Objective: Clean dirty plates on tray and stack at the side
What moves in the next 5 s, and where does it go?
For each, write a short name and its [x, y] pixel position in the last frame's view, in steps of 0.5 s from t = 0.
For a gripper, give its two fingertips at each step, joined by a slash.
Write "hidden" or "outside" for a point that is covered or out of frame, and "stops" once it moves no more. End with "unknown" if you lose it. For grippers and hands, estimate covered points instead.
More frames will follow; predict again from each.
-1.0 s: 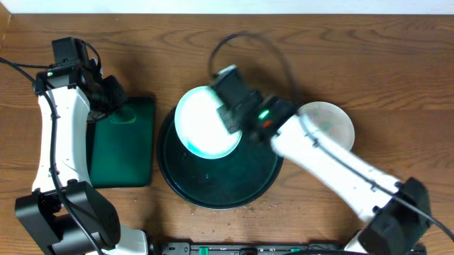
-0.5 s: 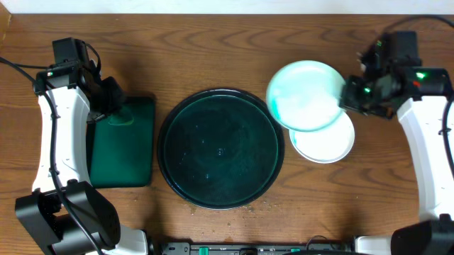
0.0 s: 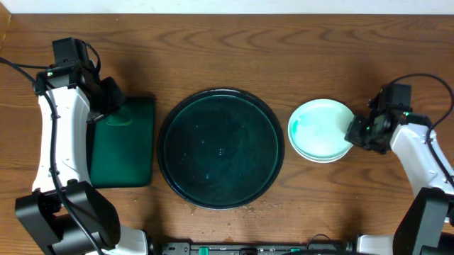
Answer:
green sponge: [118, 113] [119, 128] [120, 139] stops
robot's left gripper: [112, 106]/[114, 105] [113, 123]/[116, 122] [113, 138]/[134, 130] [89, 99]/[116, 89] [89, 99]/[117, 89] [89, 99]/[117, 89] [89, 99]/[117, 89] [89, 99]/[117, 89] [89, 99]/[117, 89] [88, 100]/[117, 90] [98, 114]/[129, 109]
robot's right gripper: [353, 137]/[354, 137] [341, 114]/[365, 124] [335, 100]/[363, 107] [359, 80]/[403, 86] [368, 84]/[416, 89] [367, 89]/[416, 91] [343, 138]/[383, 139] [337, 144]/[375, 144] stops

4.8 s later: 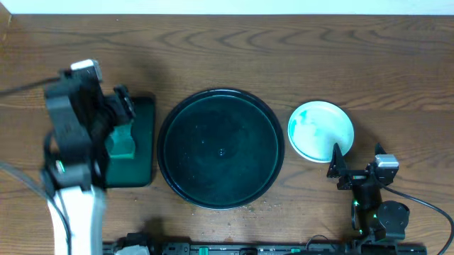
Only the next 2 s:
robot's left gripper: [94, 93]/[124, 86] [114, 139]/[144, 136] [118, 147]/[147, 144] stops

